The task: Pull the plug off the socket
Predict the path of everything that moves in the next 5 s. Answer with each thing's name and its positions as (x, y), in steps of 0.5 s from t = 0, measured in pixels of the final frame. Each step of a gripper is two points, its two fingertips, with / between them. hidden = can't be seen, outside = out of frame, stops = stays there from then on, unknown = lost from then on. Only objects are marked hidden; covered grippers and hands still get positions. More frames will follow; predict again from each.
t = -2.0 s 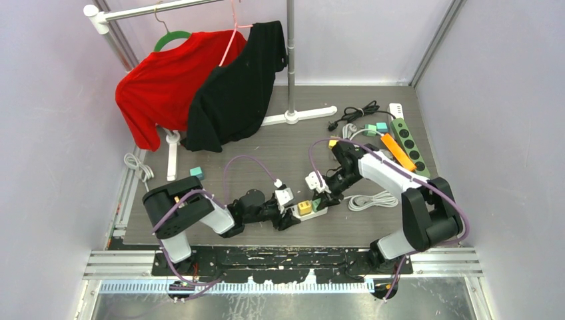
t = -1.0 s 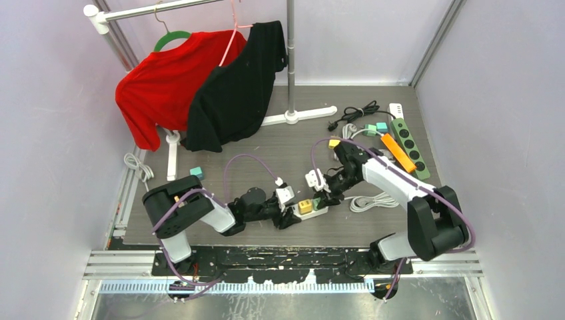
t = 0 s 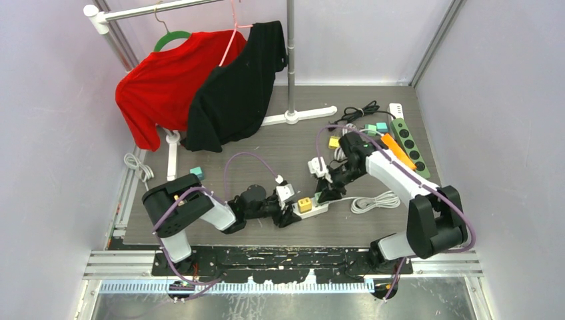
green cube plug: (320, 197) (321, 187) (313, 179) (309, 174) (310, 174) hidden hidden hidden hidden hidden hidden
robot's left gripper: (295, 205)/(300, 216) (281, 200)/(292, 218) (263, 189)/(280, 204) (267, 175)/(293, 179) (292, 170)/(314, 179) (301, 170)/(318, 177) (304, 173)/(315, 177) (274, 178)/(284, 182) (226, 181)/(237, 180) (206, 182)/(216, 179) (204, 187)/(213, 183)
robot's right gripper: (318, 201)/(315, 194) (317, 188)/(317, 182) (306, 168)/(308, 168) (305, 167)/(307, 169) (305, 169)/(307, 171) (305, 170)/(307, 172) (305, 171)/(308, 173) (305, 171)/(312, 175) stops

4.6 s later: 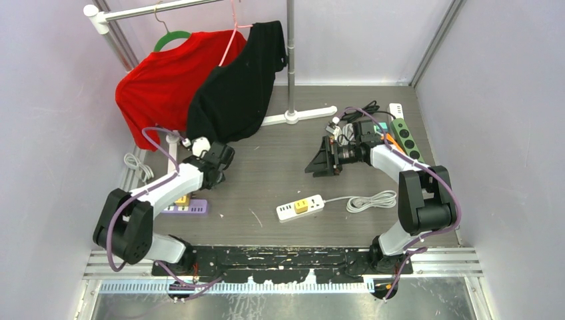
robot's left gripper: (204, 183)/(214, 178) (204, 186)/(215, 182) (200, 188)/(224, 179) (219, 191)/(240, 182) (253, 195)/(264, 196) (267, 203)/(280, 215) (262, 201)/(275, 216) (264, 200)/(277, 220) (280, 200)/(290, 223) (287, 202)/(294, 223) (291, 206)/(296, 218)
robot's right gripper: (306, 170)/(313, 175) (306, 170)/(313, 174) (309, 170)/(316, 173) (338, 143)/(345, 149) (336, 146)/(351, 146) (315, 172)/(321, 150) (308, 208)/(304, 187) (301, 211)/(298, 197) (301, 211)/(299, 203) stops

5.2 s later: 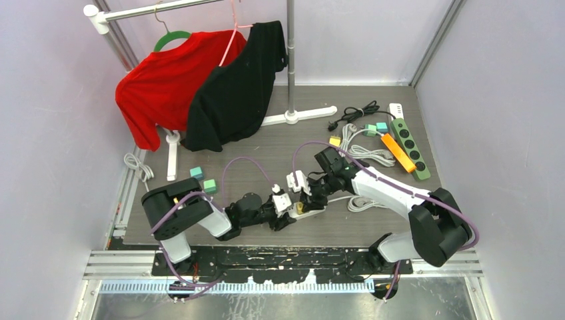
yellow cube plug: (302, 207) (305, 209) (307, 206) (307, 206) (309, 201) (311, 191) (309, 187) (306, 185) (306, 185) hidden hidden
robot's left gripper: (292, 206)/(296, 218) (293, 206)/(298, 218) (293, 205)/(298, 217) (293, 206)/(298, 217) (294, 206)/(299, 217) (285, 202)/(296, 218) (263, 195)/(279, 210) (260, 200)/(277, 206) (270, 193)/(297, 194) (288, 187)/(313, 191) (300, 182)/(319, 187)
robot's right gripper: (301, 211)/(299, 203) (307, 213)/(304, 206) (304, 208)/(302, 201) (307, 212)/(304, 204) (311, 204)/(309, 196) (310, 193)/(311, 186) (308, 185)/(309, 180) stops

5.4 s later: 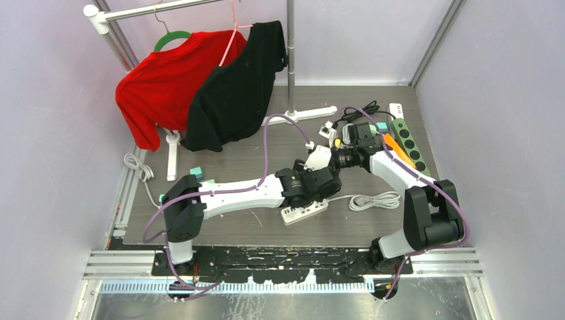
robot's left gripper: (300, 181)/(317, 187) (299, 181)/(312, 187) (297, 183)/(307, 188) (250, 184)/(261, 186) (209, 182)/(220, 179) (199, 185)/(209, 180) (192, 191)/(212, 181) (194, 187)/(218, 175) (215, 154)/(238, 150) (207, 167)/(230, 174) (203, 163)/(226, 171)
robot's right gripper: (306, 180)/(308, 178) (305, 181)/(307, 179) (303, 180)/(310, 175) (303, 183)/(309, 178) (303, 183)/(310, 178) (303, 183)/(310, 178) (303, 183)/(310, 178) (305, 186)/(311, 179) (318, 212)/(314, 189) (313, 220)/(306, 198) (310, 215)/(307, 201)

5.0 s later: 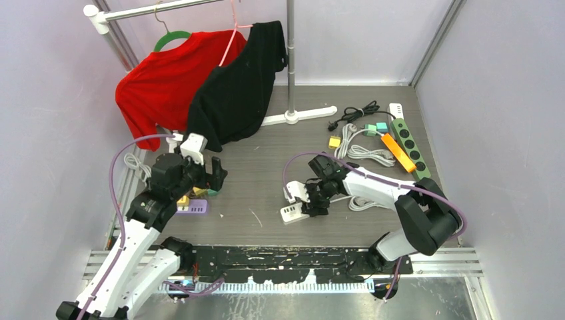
white power strip: (304, 210) (307, 196) (347, 142) (362, 129) stops
robot's left gripper: (203, 163)/(226, 171) (202, 163)/(225, 170) (201, 163)/(225, 170) (202, 163)/(225, 171) (202, 163)/(225, 171) (209, 168)/(231, 172) (213, 198)/(228, 188) (190, 208)/(212, 190) (187, 218)/(202, 197) (191, 217)/(202, 198) (197, 215)/(203, 202)
robot's right gripper: (310, 215)/(307, 201) (313, 204)/(312, 189) (345, 152)/(357, 146) (363, 133)/(377, 131) (355, 132)/(378, 130) (325, 151)/(338, 141) (323, 156)/(334, 148) stops

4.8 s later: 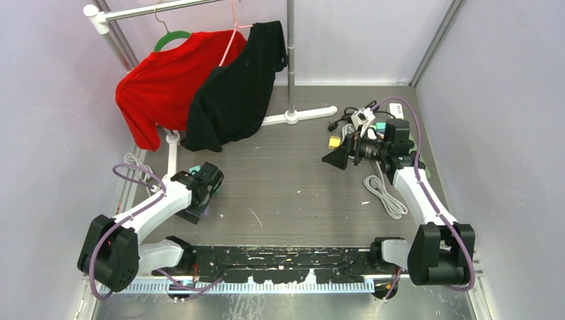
green cube plug: (215, 187) (214, 187) hidden hidden (267, 163) (271, 162) stops
purple power strip: (185, 207) (186, 206) (205, 205) (240, 203) (284, 194) stops
robot's left gripper: (193, 217)/(203, 199) (198, 215)/(204, 202) (214, 220)/(219, 208) (252, 216)/(259, 205) (294, 210)/(307, 197) (290, 213)/(314, 200) (269, 205)/(295, 196) (259, 197)/(286, 196) (264, 188)/(287, 202) (250, 194)/(272, 204) (248, 195)/(268, 204)
robot's right gripper: (323, 158)/(334, 149) (323, 158)/(334, 150) (323, 158)/(334, 150) (323, 158)/(334, 150) (329, 152)/(342, 146) (329, 152)/(342, 146) (329, 154)/(341, 146) (328, 156)/(339, 147) (313, 176)/(322, 161) (301, 197)/(308, 177) (291, 205)/(298, 183)

